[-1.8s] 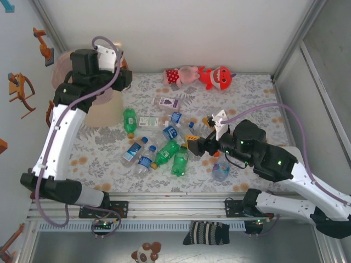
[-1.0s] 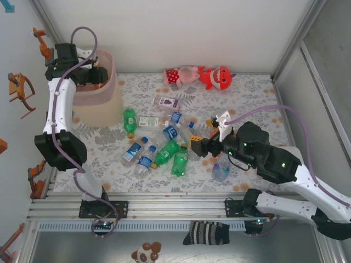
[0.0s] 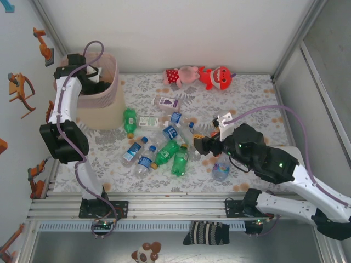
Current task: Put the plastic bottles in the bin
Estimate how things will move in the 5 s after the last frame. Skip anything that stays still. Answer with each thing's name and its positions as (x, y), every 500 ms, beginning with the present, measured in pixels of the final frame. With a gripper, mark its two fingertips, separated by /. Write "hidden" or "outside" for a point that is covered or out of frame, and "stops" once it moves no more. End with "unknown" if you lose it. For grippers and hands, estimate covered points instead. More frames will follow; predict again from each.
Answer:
clear water bottle with colorful blue label: (221, 167) (221, 167) (221, 167) (220, 167) (220, 166) (221, 163) (222, 161) (217, 150) (205, 136) (197, 134) (188, 132)
robot's left gripper: (102, 96)/(114, 95) (96, 85)/(109, 85) (92, 76)/(106, 76) (125, 102)/(136, 105) (128, 110)/(139, 113) (130, 114)/(140, 116) (132, 112)/(142, 115) (147, 110)/(156, 116) (172, 115)/(178, 126) (185, 111)/(188, 122) (189, 112)/(189, 119)
robot's right gripper: (195, 135)/(213, 125) (210, 132)/(229, 127) (220, 143)/(237, 142) (219, 160)/(237, 164) (211, 165)/(230, 171) (213, 168)/(229, 172) (218, 168)/(231, 172) (216, 154)/(227, 156) (196, 147)/(204, 140) (187, 145)/(192, 135) (187, 146)/(191, 134)

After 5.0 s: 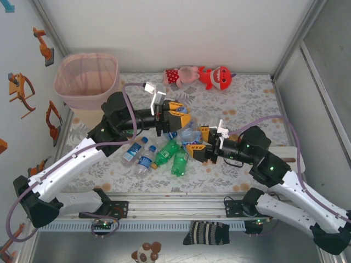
clear water bottle with colorful blue label: (188, 132) (186, 130) (161, 111) (116, 83) (88, 78) hidden hidden hidden hidden hidden hidden
robot's left gripper: (189, 112)/(189, 118) (188, 111)/(189, 118) (165, 92)/(170, 98) (107, 58)/(115, 61) (75, 52)/(84, 54) (79, 75)/(86, 75) (90, 95)/(98, 94) (88, 92)/(100, 90) (86, 80)/(99, 78) (94, 84)/(106, 80) (101, 87)/(111, 84)
robot's right gripper: (187, 146)/(191, 134) (187, 148)/(194, 131) (196, 147)/(207, 131) (197, 136)/(210, 122) (192, 134)/(205, 119) (182, 135)/(195, 121) (183, 131)/(198, 118) (201, 120)/(218, 113) (219, 122)/(232, 120) (222, 128)/(232, 125) (214, 128)/(225, 127)

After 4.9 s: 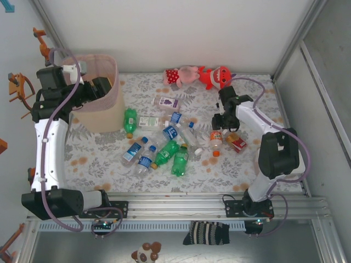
clear bottle with orange label and cap: (216, 139) (215, 137) (214, 136) (214, 135) (213, 129) (207, 117) (197, 108) (191, 101) (192, 99) (191, 100) (169, 88)
robot's left gripper: (100, 86)/(111, 83) (103, 87)/(114, 84) (102, 86)/(113, 84) (102, 87)/(113, 84) (109, 85)/(119, 83) (130, 79)/(138, 82) (162, 84)/(167, 96) (186, 96)/(187, 114) (196, 104)/(195, 120) (196, 107)/(195, 120) (183, 98)/(186, 110)
robot's right gripper: (216, 128)/(226, 127) (210, 129)/(222, 130) (206, 127)/(218, 127) (207, 130)/(218, 130) (208, 123)/(219, 123) (198, 102)/(209, 100) (188, 94)/(197, 88) (186, 91)/(192, 82) (188, 92)/(193, 82) (187, 92)/(192, 83) (192, 93)/(202, 83)

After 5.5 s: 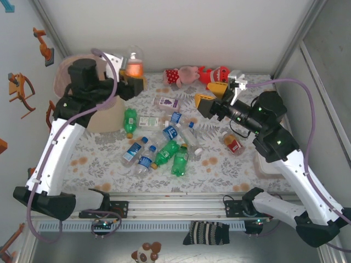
clear bottle with orange label and cap: (134, 68) (108, 66) (97, 77) (100, 89) hidden hidden hidden hidden hidden hidden hidden
robot's left gripper: (134, 74)/(144, 80) (96, 71)/(108, 71) (97, 89)/(107, 88) (98, 104)/(109, 103) (100, 105)/(113, 104) (97, 97)/(109, 95) (96, 92)/(108, 90) (96, 91)/(108, 90) (97, 91)/(108, 89) (103, 90)/(113, 88) (109, 88)/(118, 88)
robot's right gripper: (196, 95)/(208, 86) (196, 97)/(208, 88) (199, 99)/(212, 90) (197, 100)/(210, 92) (199, 101)/(214, 96) (210, 115)/(226, 111) (217, 128)/(229, 123) (221, 134)/(229, 130) (221, 137)/(228, 133) stops

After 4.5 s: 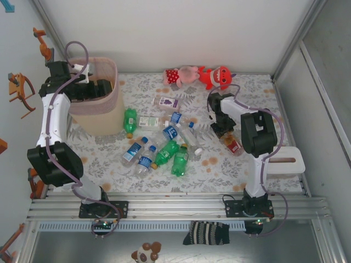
tea bottle with red and gold label: (231, 142) (230, 138) (230, 134) (229, 130) (228, 130) (227, 129) (225, 127) (216, 122) (198, 112) (191, 108) (191, 107)
robot's left gripper: (103, 90)/(113, 88) (109, 88)/(118, 88) (106, 81)/(117, 83) (91, 85)/(104, 85) (84, 105)/(96, 103) (88, 113)/(98, 111) (78, 110)/(88, 107) (83, 102)/(92, 100) (128, 90)/(136, 96) (174, 97)/(179, 112) (190, 103)/(193, 118)
robot's right gripper: (222, 137)/(227, 134) (222, 137)/(226, 134) (222, 125)/(227, 123) (221, 115)/(226, 114) (220, 114)/(225, 113) (219, 114)/(224, 112) (218, 111)/(223, 110) (210, 103)/(214, 102) (195, 91)/(198, 89) (191, 89)/(193, 86) (191, 89)/(194, 86)

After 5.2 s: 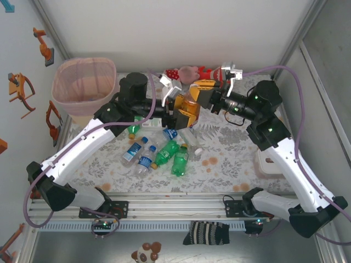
tea bottle with red and gold label: (191, 107) (190, 107) (183, 102) (133, 78) (94, 70) (84, 83) (90, 92) (92, 93) hidden hidden hidden
robot's left gripper: (191, 105)/(194, 120) (193, 109)/(194, 122) (186, 104)/(188, 117) (135, 75)/(146, 82) (84, 74)/(98, 75) (78, 92)/(90, 92) (84, 102)/(97, 102) (83, 99)/(99, 99) (79, 81)/(96, 81) (88, 80)/(103, 78) (97, 86)/(109, 85)
robot's right gripper: (191, 89)/(194, 85) (191, 89)/(193, 85) (194, 92)/(200, 85) (204, 95)/(212, 88) (204, 96)/(213, 89) (203, 97)/(212, 90) (202, 97)/(211, 91) (200, 99)/(209, 93) (195, 102)/(204, 98) (184, 115)/(193, 111) (182, 128)/(191, 124)

